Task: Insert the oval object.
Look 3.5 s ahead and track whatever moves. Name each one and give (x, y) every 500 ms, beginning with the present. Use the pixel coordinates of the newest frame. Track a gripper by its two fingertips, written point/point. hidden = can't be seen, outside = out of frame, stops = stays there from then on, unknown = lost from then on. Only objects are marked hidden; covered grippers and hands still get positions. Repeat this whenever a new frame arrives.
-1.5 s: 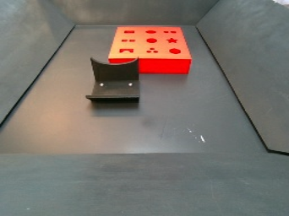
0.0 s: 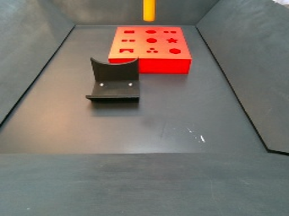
yellow oval peg: (149, 5) (150, 9) (151, 11) (151, 14) (151, 17) (150, 27) (150, 28) (152, 30)
robot gripper: outside outside (145, 5)/(158, 5) (144, 8)/(157, 8) (144, 12)/(158, 11) (144, 23)/(157, 22) (144, 25)/(157, 24) (146, 27)/(158, 25)

